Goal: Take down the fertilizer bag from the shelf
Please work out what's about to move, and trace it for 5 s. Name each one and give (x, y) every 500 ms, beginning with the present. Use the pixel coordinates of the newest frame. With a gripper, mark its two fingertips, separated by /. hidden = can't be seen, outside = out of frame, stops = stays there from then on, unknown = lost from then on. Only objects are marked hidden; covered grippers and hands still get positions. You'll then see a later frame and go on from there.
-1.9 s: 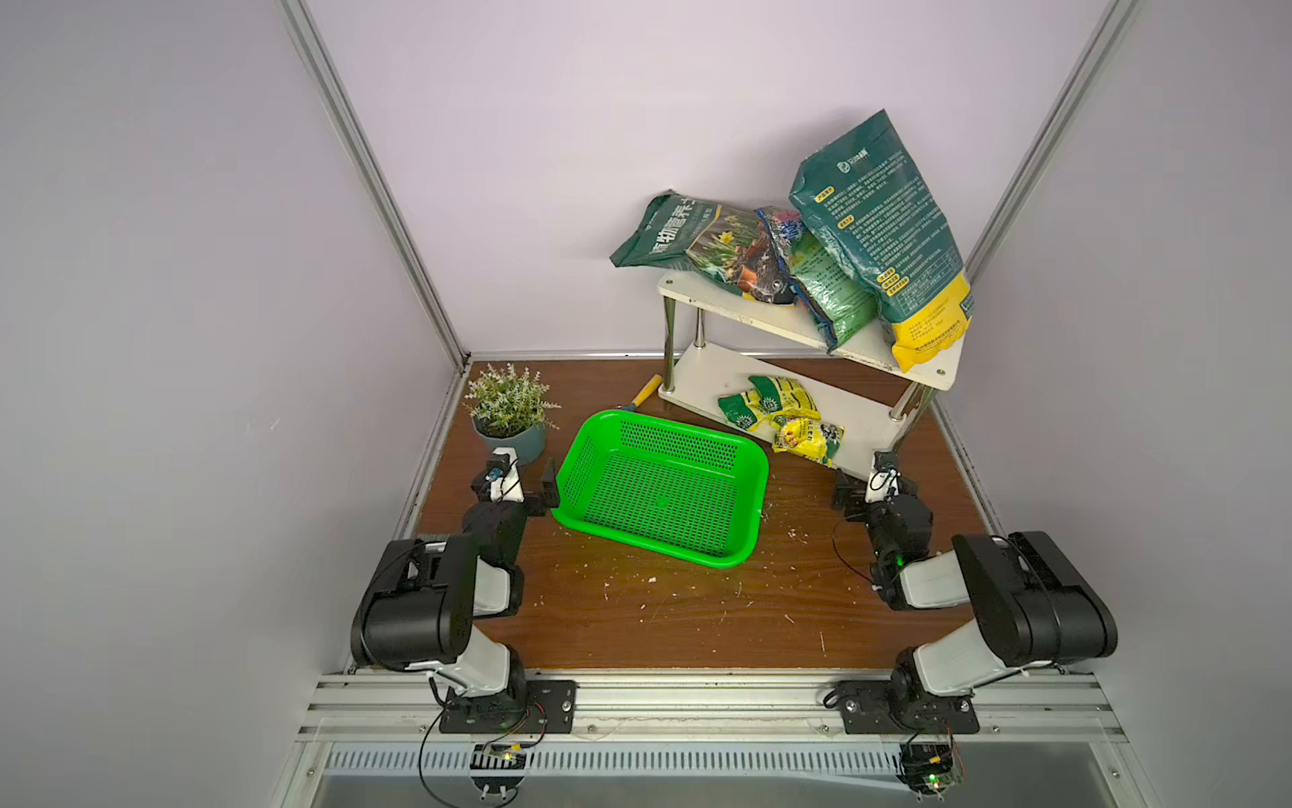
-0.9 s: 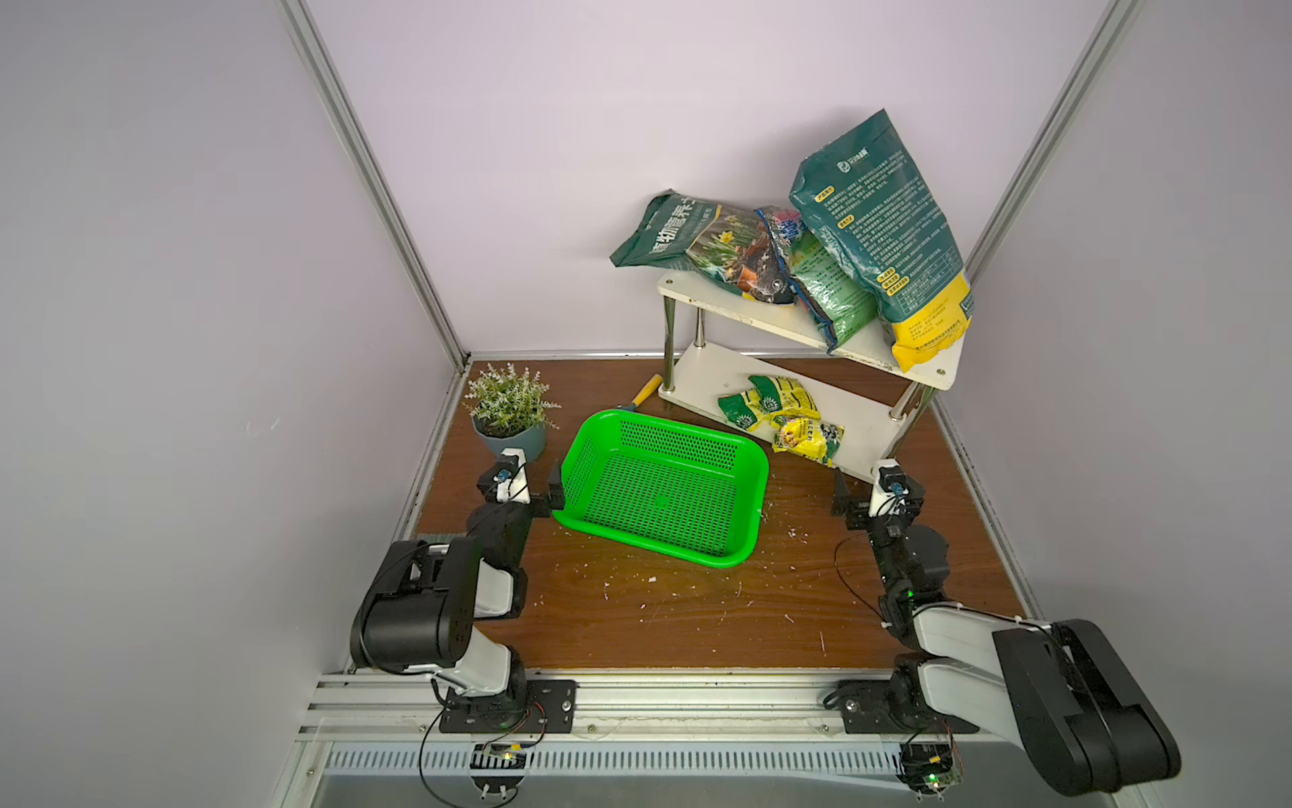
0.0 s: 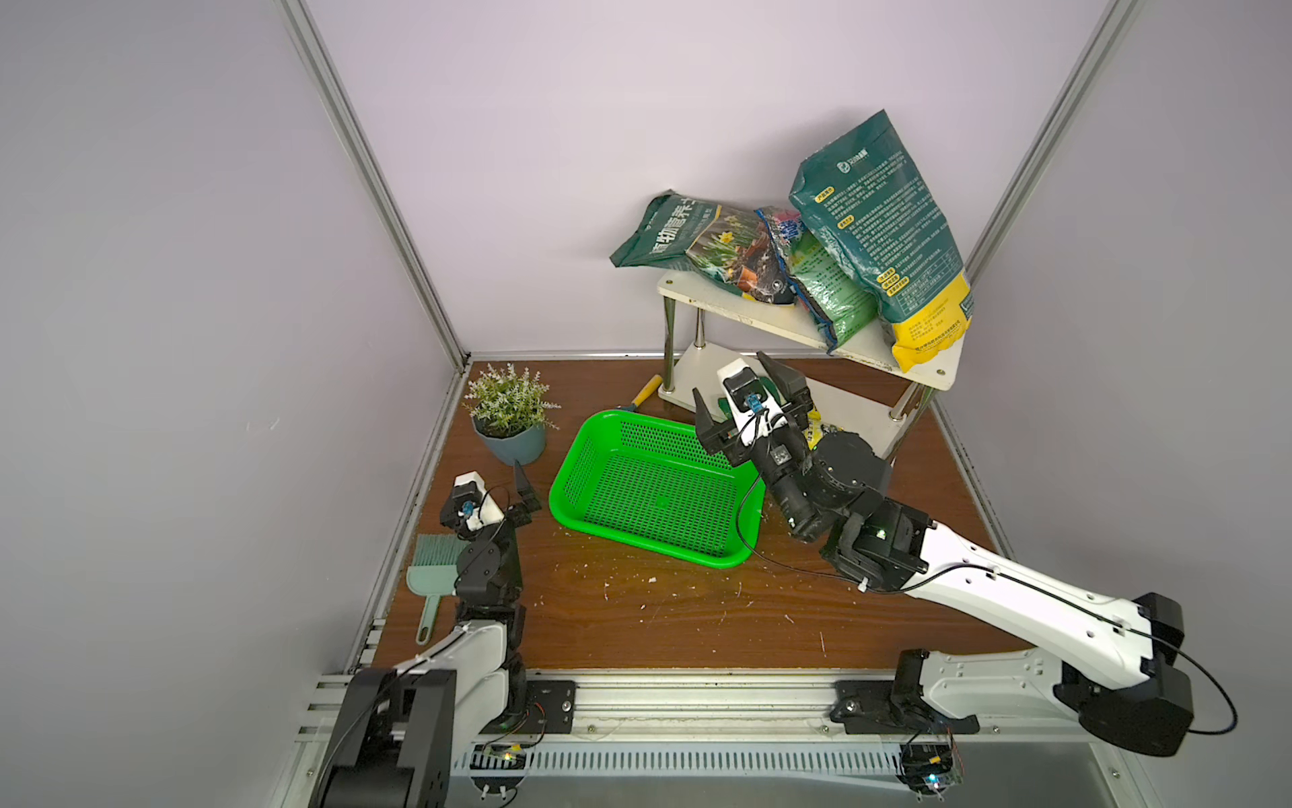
large teal and yellow fertilizer bag: (884, 236) (884, 236) (886, 239) (888, 242) (886, 240) (886, 240) (888, 240) (898, 239) (945, 249) (802, 345) (707, 402)
robot's left gripper: (465, 476)/(519, 461) (512, 432)/(557, 424) (580, 432)/(613, 417) (570, 445)/(605, 425) (576, 448)/(612, 429) (576, 443)/(611, 426) (578, 442)/(612, 426) (578, 442)/(613, 426) (542, 424)/(566, 398) (493, 358)/(530, 338) (480, 368)/(522, 352)
robot's right gripper: (700, 383)/(762, 350) (836, 244)/(923, 233) (781, 272)/(846, 253) (810, 288)/(873, 272) (845, 250)/(918, 239) (826, 265)/(897, 249) (840, 256)/(910, 242) (882, 248)/(887, 247) (956, 285)/(961, 284) (814, 348)/(818, 346) (686, 426)/(689, 424)

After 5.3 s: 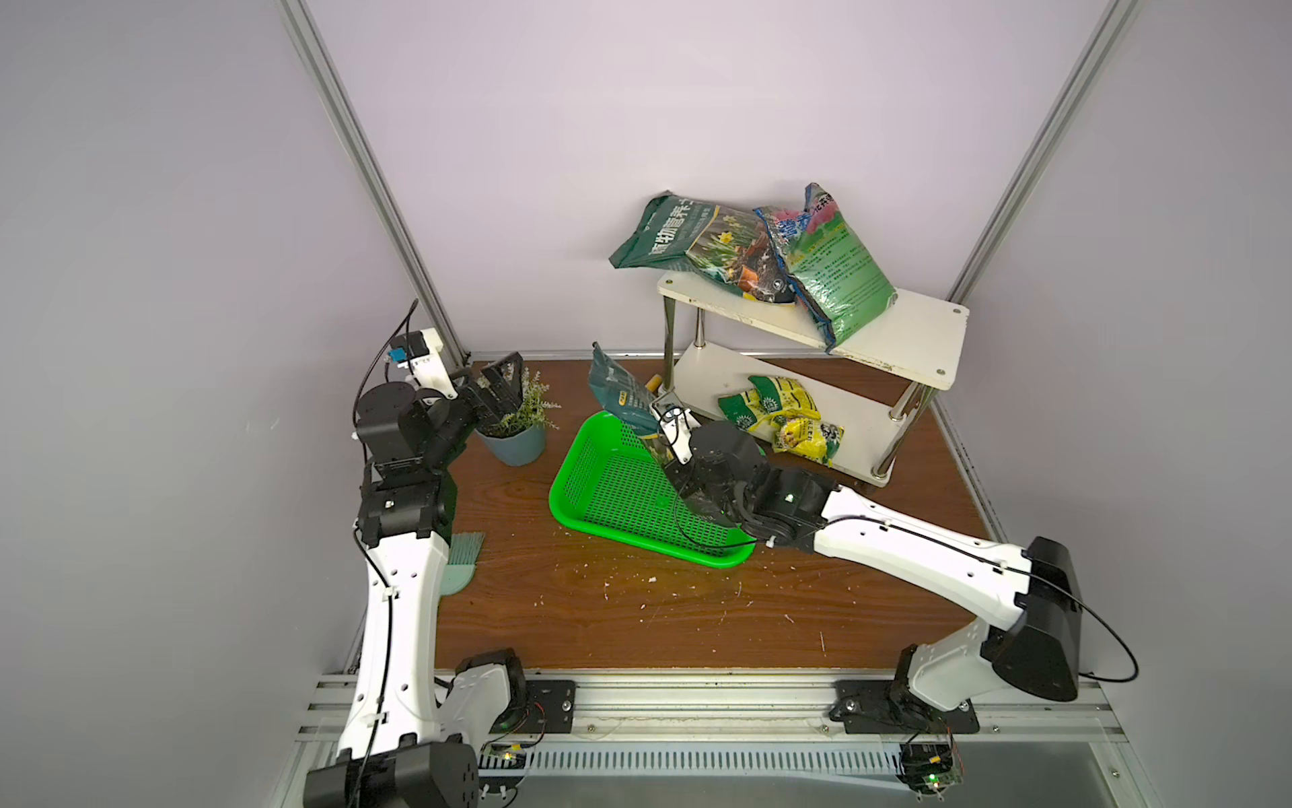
large teal and yellow fertilizer bag: (656, 432) (631, 431) (614, 414) (600, 419) (579, 421) (570, 422) stops
robot's left gripper: (473, 368)/(518, 355) (467, 373)/(510, 358) (459, 374)/(498, 357) (459, 374)/(498, 357) (459, 373)/(498, 356) (460, 375)/(499, 357) (459, 375)/(497, 357) (455, 379)/(490, 359) stops
robot's right gripper: (667, 430)/(670, 428) (627, 426)/(629, 425) (623, 402)/(626, 401) (606, 432)/(608, 431) (589, 442)/(592, 441) (560, 448)/(574, 446) (565, 448)/(604, 435) (698, 247)/(765, 244) (714, 276)/(763, 260) (754, 273)/(803, 259) (777, 267)/(833, 254)

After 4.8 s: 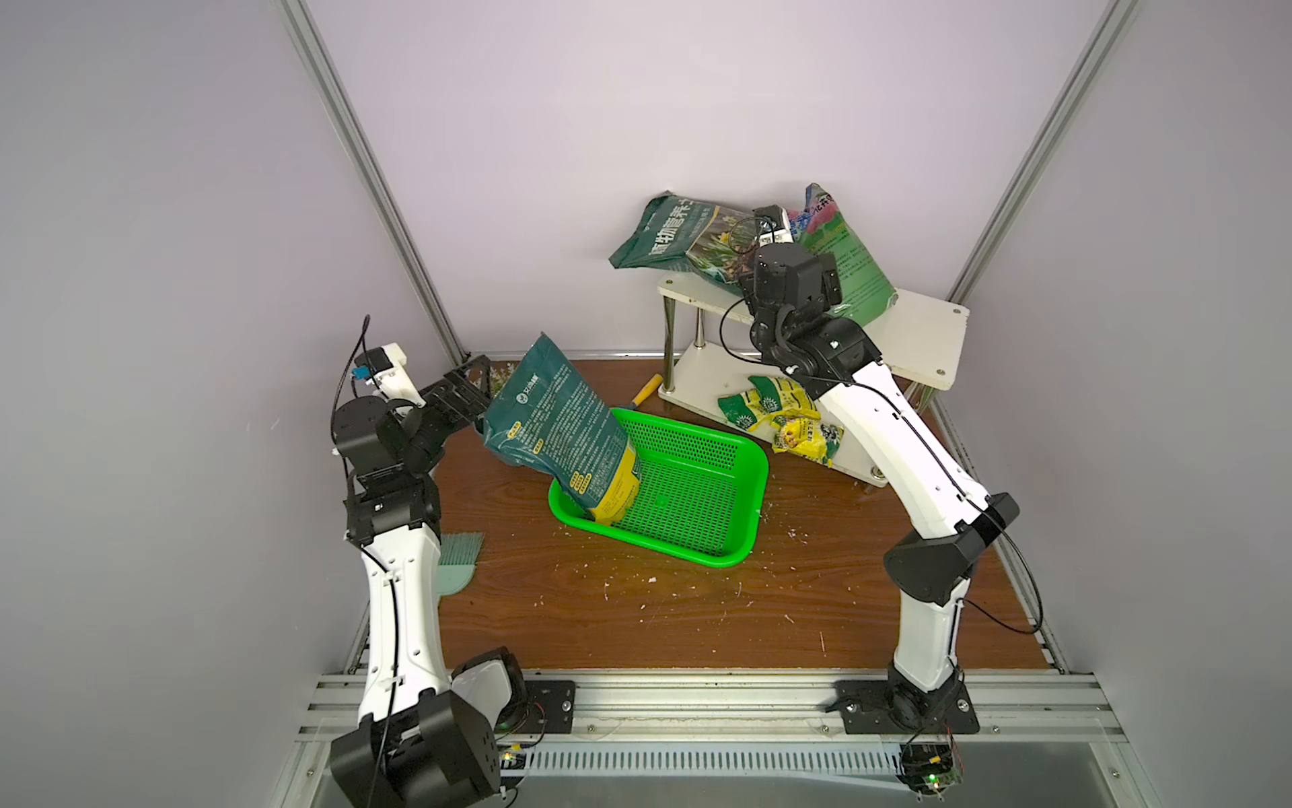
light green bag with floral top: (832, 267) (836, 267) (840, 267) (866, 275) (814, 299) (701, 410) (648, 441) (639, 444) (644, 450) (642, 463) (634, 471)
robot's left gripper: (452, 379)/(485, 359) (451, 380)/(484, 360) (450, 380)/(483, 359) (452, 379)/(484, 359) (454, 378)/(486, 359) (455, 378)/(486, 360) (458, 378)/(487, 361) (502, 361)/(531, 357) (506, 372)/(536, 365) (521, 374)/(549, 369) (520, 376)/(549, 370)
robot's right gripper: (773, 264)/(827, 252) (787, 262)/(839, 251) (810, 257)/(811, 257) (849, 279)/(852, 279) (830, 303)/(833, 302) (712, 402)/(715, 400) (647, 435)/(649, 434) (637, 434)/(639, 433) (638, 449)/(640, 449) (631, 476)/(633, 475) (601, 498)/(644, 479)

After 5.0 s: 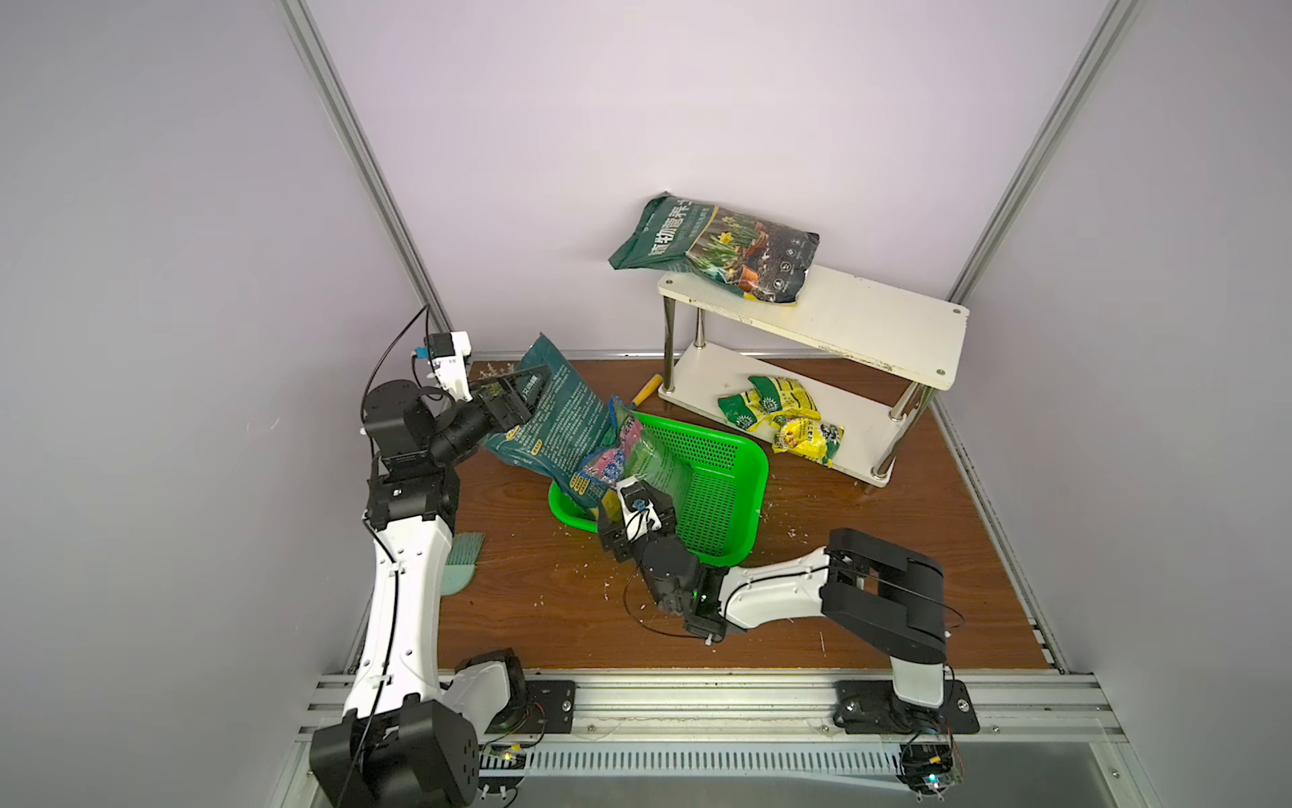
dark green bag with white lettering: (719, 246) (719, 246) (719, 246) (719, 246) (719, 246) (719, 246) (719, 246) (723, 242) (723, 246) (729, 238) (753, 230)
robot's left gripper: (520, 376)/(549, 370) (512, 379)/(543, 371) (584, 371)/(606, 364) (653, 333)/(673, 315) (652, 280)/(672, 254) (655, 295)/(671, 264) (647, 293)/(659, 264) (647, 255)/(657, 224) (652, 258)/(658, 233) (672, 229)/(672, 228) (721, 211)/(721, 211)
robot's right gripper: (601, 498)/(644, 479) (637, 356)/(705, 330) (718, 462)/(768, 434) (767, 543)/(810, 513) (765, 551)/(806, 519) (781, 547)/(823, 518) (780, 548)/(823, 518) (780, 548)/(823, 518) (780, 549)/(823, 518) (779, 549)/(822, 519) (794, 535)/(838, 515)

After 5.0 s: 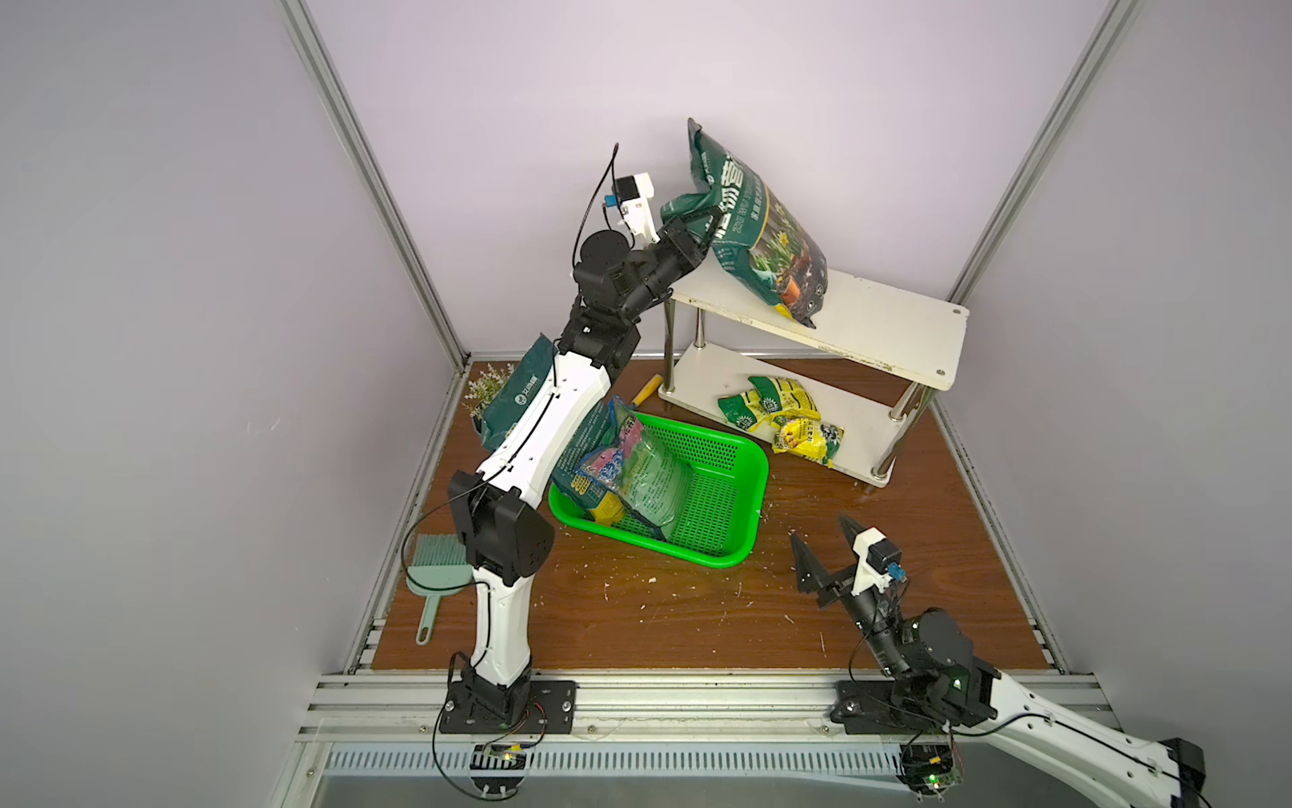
dark green bag with white lettering: (753, 230) (752, 262) (739, 297) (720, 334) (677, 417) (711, 408) (702, 426) (692, 445) (684, 457) stops
robot's left gripper: (721, 211)/(721, 211) (722, 243)/(723, 243) (707, 286)/(707, 286) (692, 313)/(692, 313) (702, 347)/(702, 347) (699, 386)/(699, 386) (690, 397)/(690, 397) (679, 411)/(679, 411) (657, 427)/(657, 426) (645, 432)/(649, 432) (596, 425)/(636, 422)
robot's right gripper: (794, 535)/(838, 515) (810, 527)/(855, 515) (807, 529)/(854, 516) (806, 529)/(854, 516) (807, 529)/(854, 516) (806, 530)/(855, 517) (806, 530)/(855, 518) (813, 526)/(862, 519) (813, 525)/(863, 522) (805, 519)/(854, 516) (797, 494)/(842, 494)

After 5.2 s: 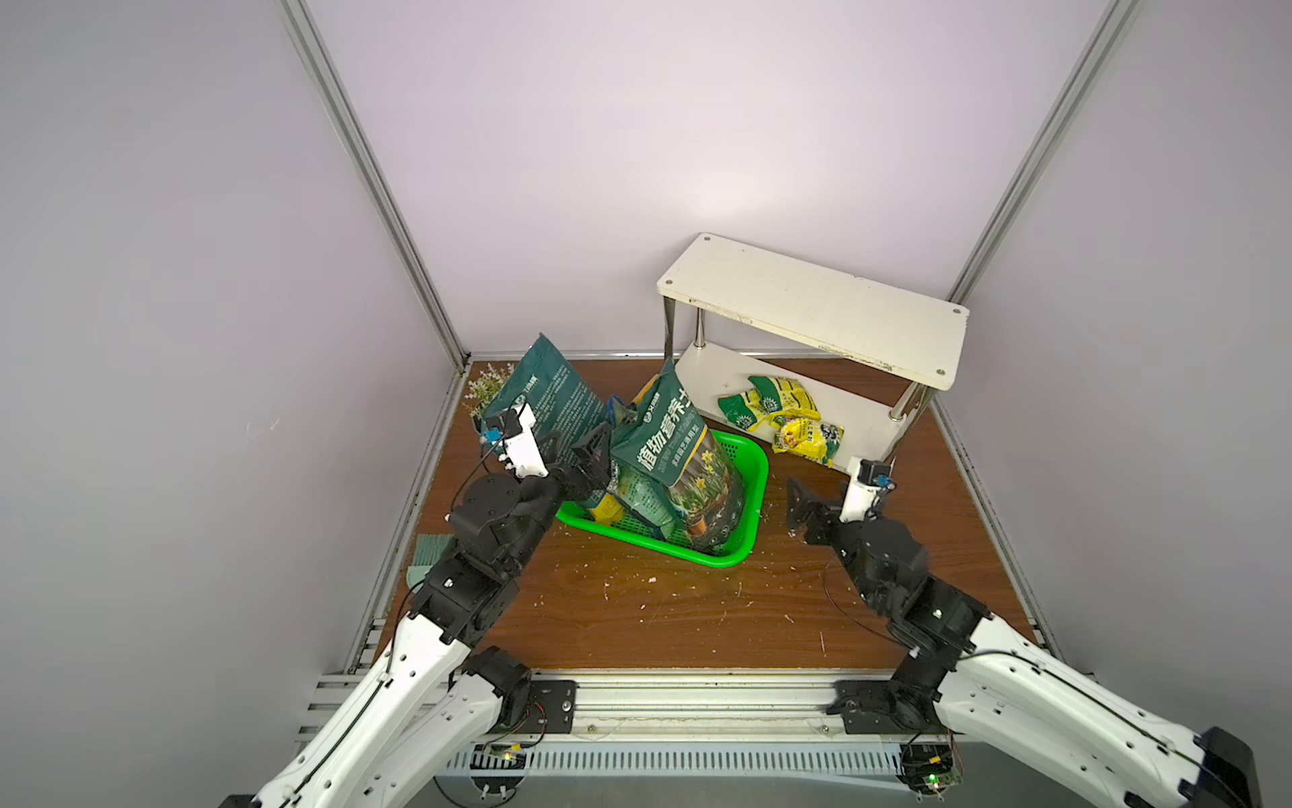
small yellow and green packet: (808, 436) (808, 436) (808, 436) (808, 436) (808, 436) (801, 425) (783, 410) (760, 419) (736, 436) stops
robot's left gripper: (563, 429)/(608, 422) (504, 412)/(541, 391) (502, 409)/(544, 397) (554, 429)/(596, 426) (551, 429)/(595, 428) stops
robot's right gripper: (789, 477)/(837, 480) (744, 430)/(787, 399) (774, 473)/(785, 434) (780, 465)/(791, 432) (775, 446)/(783, 429) (777, 438)/(777, 437) (801, 393)/(802, 393) (751, 410)/(751, 410) (734, 429)/(735, 429) (740, 427)/(740, 427) (737, 452)/(737, 452)

